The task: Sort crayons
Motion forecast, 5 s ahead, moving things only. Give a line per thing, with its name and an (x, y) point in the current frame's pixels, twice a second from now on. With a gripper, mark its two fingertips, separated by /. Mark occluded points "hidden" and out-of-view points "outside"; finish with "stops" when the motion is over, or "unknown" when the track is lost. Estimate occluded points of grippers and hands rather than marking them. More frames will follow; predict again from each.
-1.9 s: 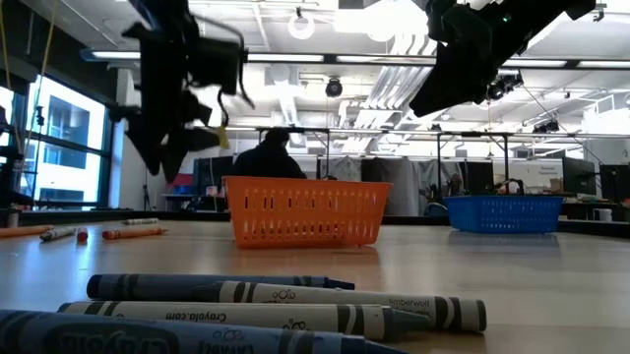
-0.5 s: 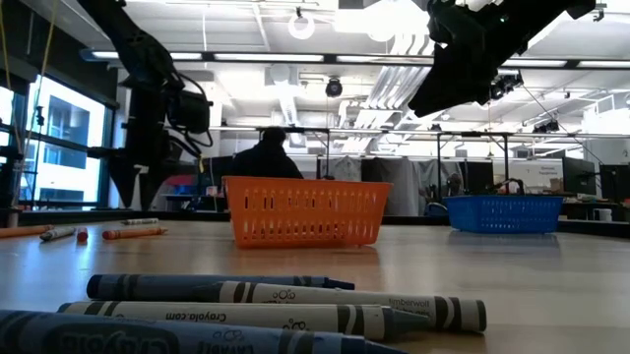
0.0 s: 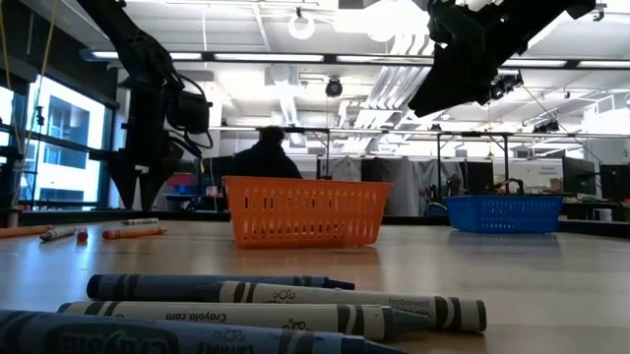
gray crayon: (140, 221) (140, 221) (140, 221) (140, 221) (144, 221) (155, 207) (203, 133) (264, 47) (278, 33) (292, 19) (295, 14)
robot's left gripper: (130, 208)/(144, 211) (126, 208)/(141, 211) (132, 216)/(147, 220) (130, 220)/(144, 223) (136, 222)/(137, 222) (146, 215)/(146, 215) (207, 151)/(207, 151) (269, 41)/(269, 41) (299, 20)/(299, 20) (295, 21)/(295, 21) (297, 13)/(297, 13)

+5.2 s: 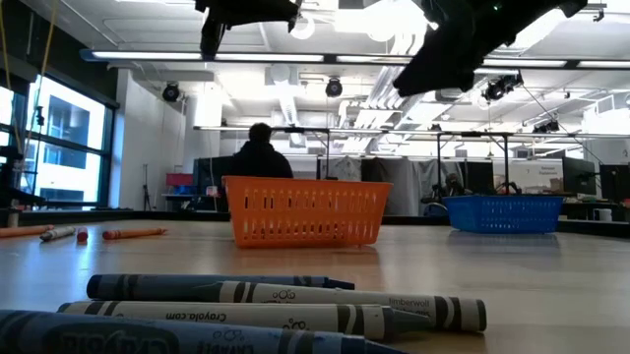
gray crayon: (295, 13) (295, 11) (295, 8) (295, 7) (303, 5) (311, 3) (334, 1) (340, 1) (382, 39) (433, 86) (484, 133)
robot's left gripper: (297, 14)/(297, 14) (297, 14)/(297, 14) (299, 9)/(299, 9) (298, 8)/(298, 8) (308, 8)/(308, 8) outside outside outside outside outside (331, 17)/(340, 2)
robot's right gripper: (395, 88)/(399, 95) (388, 77)/(393, 86) (385, 75)/(391, 85) (363, 5)/(366, 21) outside/(341, 12) outside/(339, 1) outside outside outside (357, 21)/(357, 21) (491, 137)/(491, 137)

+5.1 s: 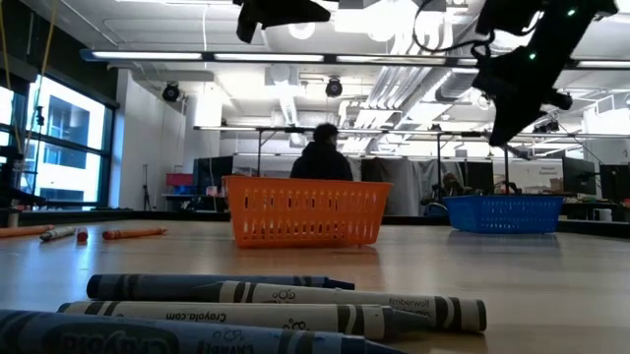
gray crayon: (494, 143) (492, 170) (490, 197) hidden hidden hidden hidden hidden hidden hidden hidden
red-orange crayon: (135, 233) (135, 233) (135, 233) (135, 233) (135, 233) (135, 233) (135, 233) (135, 233) (135, 233) (137, 233) (144, 215)
robot's left gripper: (332, 15)/outside (332, 15)/outside (332, 15)/outside (329, 22)/(339, 6) (284, 96)/(290, 83) (114, 171)/(120, 166) (120, 196)/(130, 196) (139, 206)/(151, 205) (134, 234)/(145, 238) (123, 249)/(128, 251) (128, 238)/(128, 238)
robot's right gripper: (496, 145)/(496, 145) (497, 192)/(497, 192) (493, 207)/(495, 205) (490, 191)/(497, 188) (416, 73)/(420, 86) (436, 12)/(435, 32) (449, 2)/(447, 24) (451, 13)/(450, 31) (452, 13)/(450, 32) (452, 14)/(450, 32) (457, 22)/(454, 38)

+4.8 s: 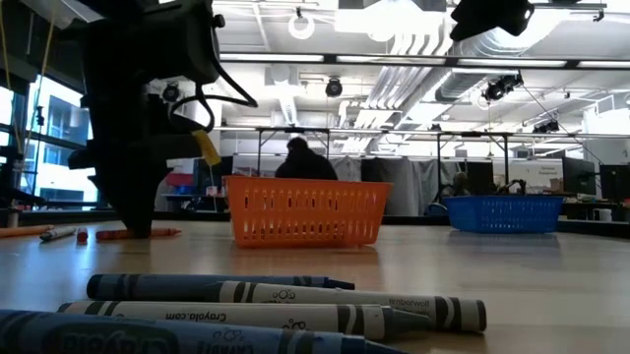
red-orange crayon: (138, 233) (154, 188) (285, 20) hidden hidden hidden hidden hidden hidden (328, 13) (328, 73)
red-orange crayon: (82, 235) (60, 235) stops
robot's left gripper: (123, 250)/(123, 250) (159, 192)/(159, 192) (290, 22)/(290, 22) outside outside outside outside outside outside outside outside
robot's right gripper: (456, 20)/(454, 37) (448, 26)/(447, 39) outside/(391, 11) outside outside outside outside outside outside outside (328, 58)/(328, 58)

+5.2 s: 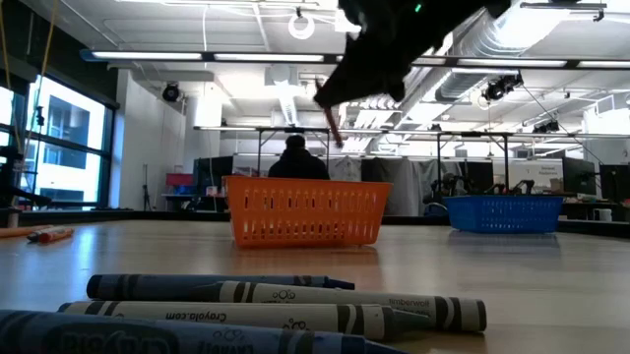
red-orange crayon: (329, 113) (317, 165) (326, 165) (323, 163) hidden hidden hidden hidden hidden hidden hidden
robot's left gripper: outside outside outside outside (227, 20)/(235, 9) (101, 139)/(112, 136) outside (0, 200)/(17, 207) (29, 199)/(46, 206) (21, 218)/(39, 224) (9, 244)/(24, 248)
robot's right gripper: (320, 101)/(320, 101) (303, 153)/(303, 153) (319, 167)/(319, 167) (308, 151)/(310, 158) (314, 70)/(314, 87) outside outside outside/(416, 1) outside/(417, 7) stops

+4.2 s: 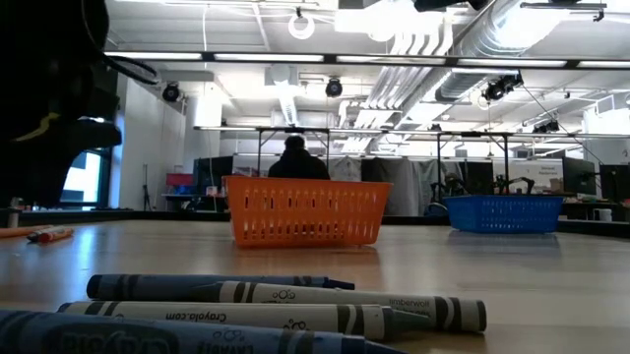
orange crayon: (20, 231) (21, 231) (22, 231) (59, 196) (143, 131) (269, 120) (292, 184) hidden hidden hidden hidden
robot's left gripper: (31, 201)/(48, 207) (14, 222)/(31, 227) (9, 247)/(17, 249) (11, 218)/(11, 218) (158, 121)/(158, 121) (294, 114)/(294, 114) (297, 201)/(297, 201) (291, 204)/(295, 203) (306, 176)/(314, 173) (150, 127)/(155, 130) (14, 160)/(20, 167)
robot's right gripper: outside/(418, 7) outside/(418, 8) outside/(419, 10) outside/(419, 10) outside/(419, 10) outside/(418, 9) outside/(419, 10) (427, 5)/(423, 17) (431, 12)/(427, 22) (437, 20)/(433, 30) (436, 21)/(432, 29)

